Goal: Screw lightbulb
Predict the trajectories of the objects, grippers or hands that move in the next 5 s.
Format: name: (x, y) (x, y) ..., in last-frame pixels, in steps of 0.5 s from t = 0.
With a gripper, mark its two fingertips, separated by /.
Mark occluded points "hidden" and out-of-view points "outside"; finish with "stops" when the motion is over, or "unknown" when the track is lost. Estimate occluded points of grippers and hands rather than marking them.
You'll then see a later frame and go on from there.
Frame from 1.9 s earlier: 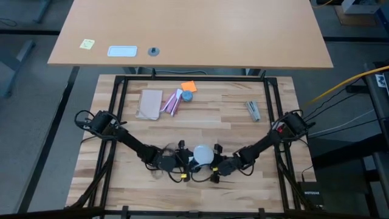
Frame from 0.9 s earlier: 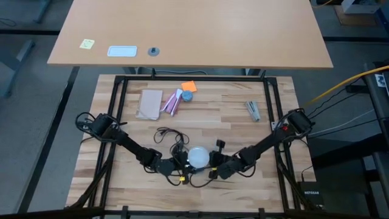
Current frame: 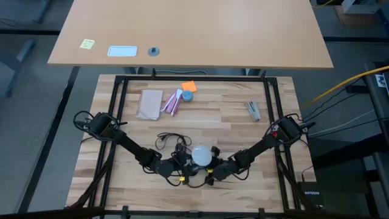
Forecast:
white light bulb: (201, 156) (201, 154) (200, 153) (198, 154) (197, 156) (198, 153) (199, 147) (204, 145) (206, 146) (203, 152) (200, 158)
black power cord: (174, 142) (179, 138) (183, 135) (184, 135) (190, 137) (200, 135) (202, 130) (204, 130) (207, 132) (207, 134) (206, 136)
robot's left gripper: (198, 155)/(200, 161) (198, 153)/(199, 158) (197, 157)/(198, 163) (195, 159)/(197, 165) (194, 158)/(195, 163) (193, 154)/(195, 160) (195, 149)/(198, 154) (202, 144)/(204, 150) (205, 148)/(207, 154) (202, 157)/(203, 162) (200, 158)/(201, 164)
robot's right gripper: (198, 166)/(198, 166) (190, 173)/(190, 173) (195, 163)/(195, 163) (194, 158)/(194, 158) (193, 167)/(193, 167) (184, 179)/(184, 179) (193, 169)/(193, 169) (218, 146)/(218, 146) (226, 142)/(226, 142) (210, 159)/(210, 159) (204, 163)/(204, 163)

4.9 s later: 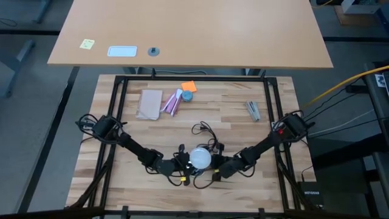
white light bulb: (200, 158) (202, 155) (204, 154) (203, 152) (204, 149) (203, 143) (194, 130) (183, 127) stops
round white lamp socket: (196, 166) (195, 164) (195, 161) (194, 157) (194, 154) stops
black power cord: (206, 136) (216, 153) (221, 170) (219, 177) (215, 179) stops
robot's left gripper: (200, 159)/(201, 165) (199, 155)/(201, 160) (198, 153)/(200, 159) (199, 153)/(201, 158) (202, 149)/(204, 155) (204, 146)/(206, 152) (192, 131)/(196, 135) (177, 130)/(180, 133) (177, 129)/(180, 133) (176, 128)/(180, 135) (169, 124)/(174, 131)
robot's right gripper: (204, 162)/(204, 162) (201, 173)/(201, 173) (187, 180)/(187, 180) (198, 172)/(198, 172) (214, 154)/(214, 154) (216, 153)/(216, 153) (217, 152)/(217, 152) (215, 145)/(215, 145) (211, 132)/(211, 132) (210, 132)/(210, 130) (214, 130)/(214, 126)

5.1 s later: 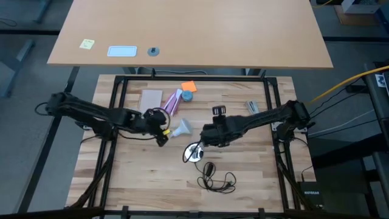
robot's left gripper: (167, 123)/(171, 131) (161, 120)/(165, 128) (163, 126)/(163, 136) (165, 132)/(165, 142) (163, 132)/(162, 141) (162, 133)/(161, 142) (158, 134)/(157, 143) (156, 135)/(154, 143) stops
robot's right gripper: (216, 126)/(216, 122) (202, 118)/(202, 112) (195, 118)/(194, 113) (212, 121)/(211, 115) (248, 105)/(248, 98) (239, 121)/(240, 116) (227, 126)/(230, 123) (207, 138)/(207, 133) (220, 136)/(219, 132) (227, 137)/(227, 133) (229, 137)/(229, 133)

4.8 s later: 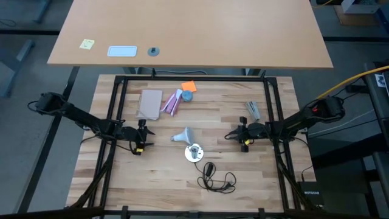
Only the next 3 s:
robot's left gripper: (155, 135)/(154, 143) (155, 131)/(154, 140) (150, 123)/(149, 133) (150, 121)/(150, 130) stops
robot's right gripper: (230, 138)/(229, 134) (229, 136)/(229, 131) (234, 128)/(234, 123) (243, 122)/(244, 117) (242, 123)/(242, 119) stops

